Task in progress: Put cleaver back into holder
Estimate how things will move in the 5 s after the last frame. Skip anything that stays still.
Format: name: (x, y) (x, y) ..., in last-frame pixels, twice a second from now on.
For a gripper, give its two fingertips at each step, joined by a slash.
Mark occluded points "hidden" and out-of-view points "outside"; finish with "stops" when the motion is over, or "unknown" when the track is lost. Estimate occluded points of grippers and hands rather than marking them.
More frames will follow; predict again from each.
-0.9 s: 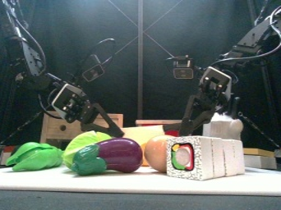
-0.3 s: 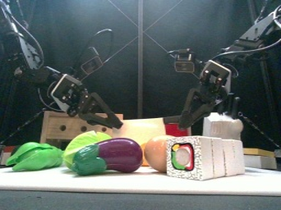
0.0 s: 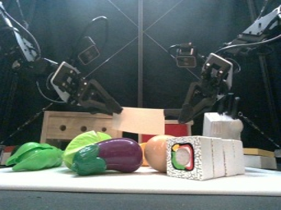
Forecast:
toy cleaver with black handle: (148, 120) (156, 124) (162, 117) (172, 96) (187, 81) (206, 77) (224, 75) (230, 84) (226, 84) (224, 87) (224, 91)
robot's left gripper: (115, 104)/(110, 98) (105, 87)/(98, 79) (103, 89)/(97, 81) (103, 87)/(97, 79) (106, 71)/(102, 64) (99, 66)/(93, 60) (95, 65)/(89, 58) (94, 65)/(88, 59) (94, 67)/(87, 60) stops
robot's right gripper: (183, 113)/(184, 116) (188, 107)/(188, 110) (192, 100)/(192, 102) (199, 73)/(201, 75) (208, 54)/(210, 56) (222, 41)/(224, 43) (238, 42)/(241, 43) (240, 53)/(243, 54) (237, 55)/(240, 56) (230, 57)/(232, 58) (231, 62)/(234, 63)

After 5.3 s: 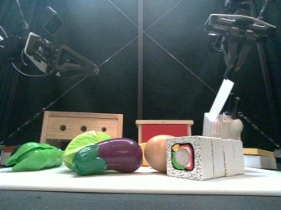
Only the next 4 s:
toy cleaver with black handle: (224, 93) (221, 96) (220, 96) (216, 95) (213, 92) (213, 91) (213, 93) (213, 95) (211, 99)
robot's right gripper: (230, 63)/(233, 64) (227, 67)/(230, 68) (225, 66)/(228, 67) (223, 68)/(226, 68) (217, 61)/(220, 61) (213, 61)/(216, 61) (216, 63)/(218, 63) (214, 67)/(217, 67) (207, 70)/(218, 70)

